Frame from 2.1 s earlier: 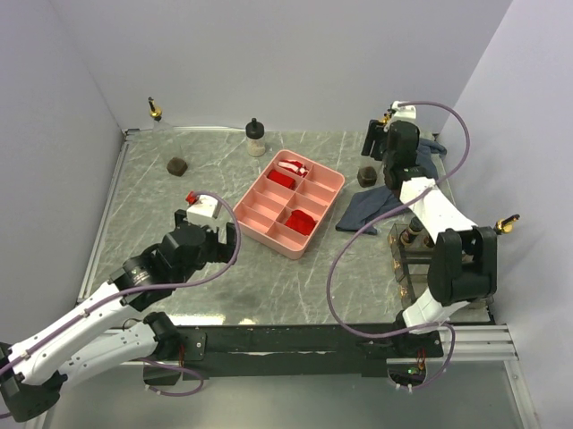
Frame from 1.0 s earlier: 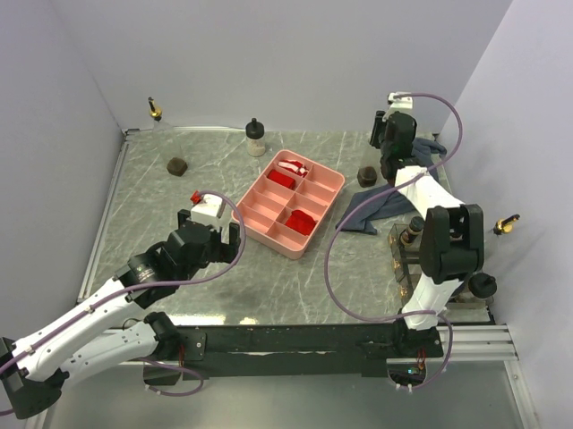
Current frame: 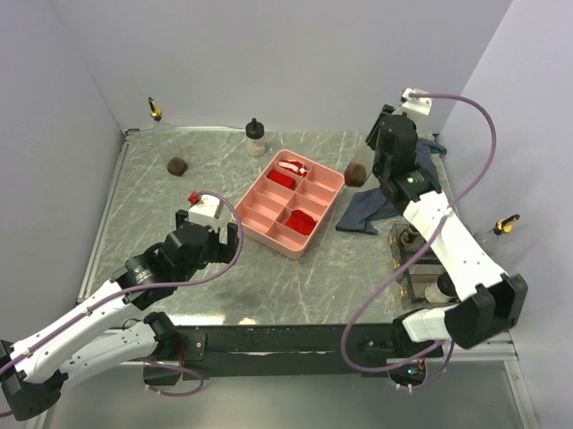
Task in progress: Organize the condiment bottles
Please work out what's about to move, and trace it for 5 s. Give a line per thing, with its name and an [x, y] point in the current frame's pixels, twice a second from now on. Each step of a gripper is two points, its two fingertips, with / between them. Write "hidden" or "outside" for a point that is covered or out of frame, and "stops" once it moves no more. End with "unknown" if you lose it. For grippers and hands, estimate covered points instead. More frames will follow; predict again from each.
glass bottle with gold spout: [369, 147] [400, 187] [423, 207] [440, 211] [450, 215] [452, 223] [457, 233] [458, 238] [458, 242] stops
small dark spice jar: [412, 231] [412, 231] hidden hidden hidden hidden hidden hidden [425, 231] stops
robot's right gripper: [381, 123]/[392, 127] [409, 175]/[419, 182] [451, 181]/[458, 191] [481, 201]/[486, 213] [478, 204]/[483, 215] [476, 214]/[482, 225] [485, 222]/[490, 233] [490, 229]/[494, 240] [483, 228]/[487, 238] [478, 222]/[485, 242] [477, 212]/[488, 242]

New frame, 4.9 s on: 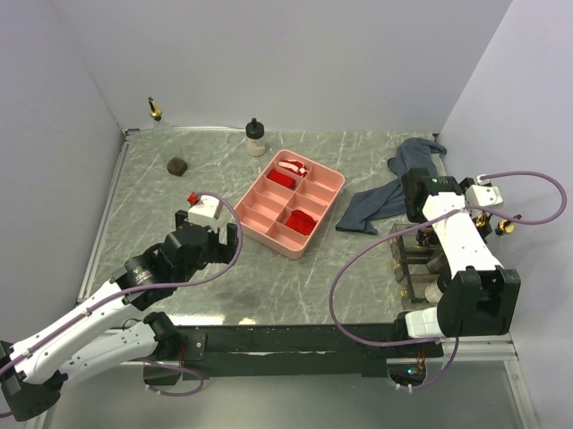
robot's left gripper: [205, 230]/[237, 239] [204, 230]/[236, 239] [203, 229]/[235, 238] [203, 229]/[235, 237] [223, 150]/[255, 149] [236, 127]/[264, 127] [243, 124]/[268, 127] [247, 129]/[264, 132] [253, 107]/[273, 112] [300, 176]/[320, 189] [304, 254]/[321, 271]
robot's right gripper: [477, 212]/[488, 242] [475, 217]/[487, 248] [446, 207]/[464, 236] [349, 186]/[377, 198] [320, 197]/[345, 191] [341, 192]/[369, 185] [342, 191]/[370, 184] [342, 191]/[369, 185] [338, 193]/[365, 188] [356, 203]/[384, 201] [363, 224]/[391, 219]

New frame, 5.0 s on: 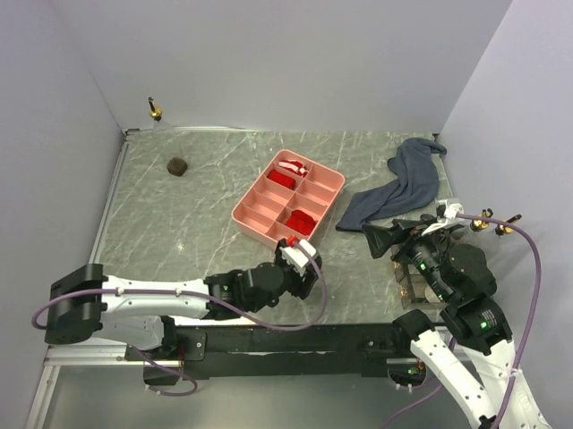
white shaker jar with black lid: hidden hidden [319, 284] [319, 284] [319, 284] [317, 285] [324, 280] [339, 270] [389, 254] [412, 262] [427, 270]
robot's left gripper: [304, 254]/[321, 271] [315, 268]/[331, 284] [310, 262]/[335, 285] [269, 246]/[299, 263] [213, 246]/[245, 257] [201, 249]/[231, 258] [199, 252]/[229, 261] [196, 253]/[224, 261] stops
robot's right gripper: [363, 224]/[391, 219] [357, 226]/[384, 225] [354, 231]/[379, 233] [325, 249]/[349, 247] [308, 272]/[332, 266] [306, 279]/[328, 272] [309, 278]/[330, 274] [329, 254]/[351, 263] [389, 236]/[404, 255] [414, 243]/[428, 264] [425, 251]/[438, 272]

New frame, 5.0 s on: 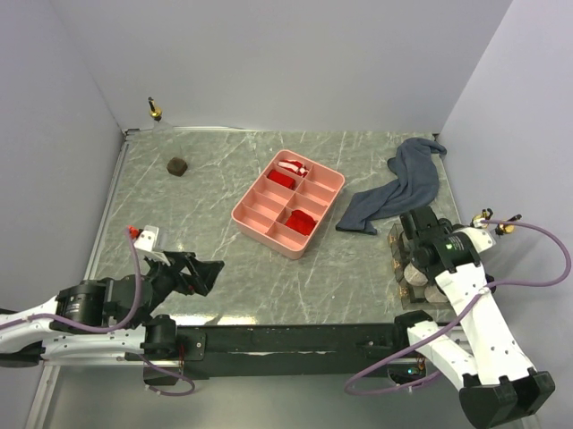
robot's left gripper: [194, 254]/[222, 261] [192, 253]/[219, 261] [193, 254]/[220, 261] [192, 253]/[219, 260] [192, 253]/[219, 260] [192, 253]/[218, 260] [189, 252]/[214, 258] [188, 252]/[213, 258] [186, 254]/[209, 259] [187, 257]/[208, 263] [191, 260]/[211, 268]
robot's right gripper: [426, 251]/[438, 272] [429, 259]/[441, 281] [429, 260]/[440, 282] [433, 256]/[441, 278] [431, 259]/[440, 282] [429, 261]/[440, 283] [430, 258]/[441, 279] [429, 255]/[441, 276] [426, 256]/[439, 276] [420, 259]/[436, 278] [415, 264]/[433, 282]

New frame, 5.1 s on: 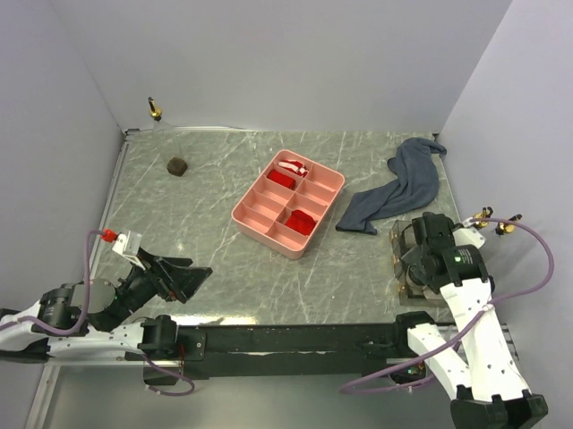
robot's right gripper: [413, 264]/[431, 282] [404, 278]/[423, 294] [408, 268]/[427, 284] [412, 271]/[430, 288] [409, 269]/[425, 287] [411, 267]/[424, 287] [414, 260]/[429, 286] [416, 252]/[432, 277] [411, 226]/[425, 243] [380, 188]/[394, 192] [392, 202]/[402, 202]

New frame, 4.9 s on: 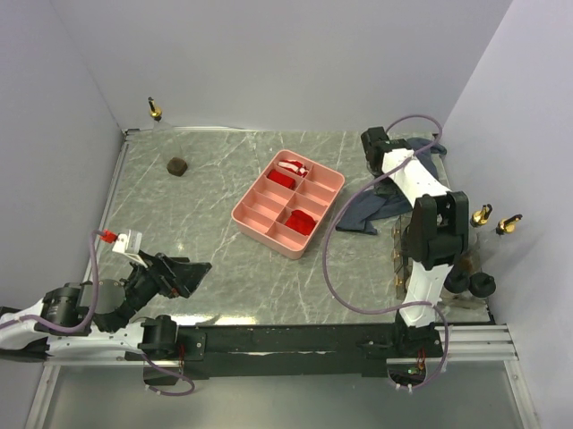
robot's right gripper: [390, 198]/[401, 198] [395, 209]/[406, 209] [395, 217]/[403, 218] [400, 201]/[408, 202] [419, 194]/[427, 195] [424, 202]/[435, 205] [422, 210]/[432, 212] [422, 211]/[432, 214] [424, 214]/[434, 217] [425, 221]/[435, 225] [423, 222]/[434, 226]

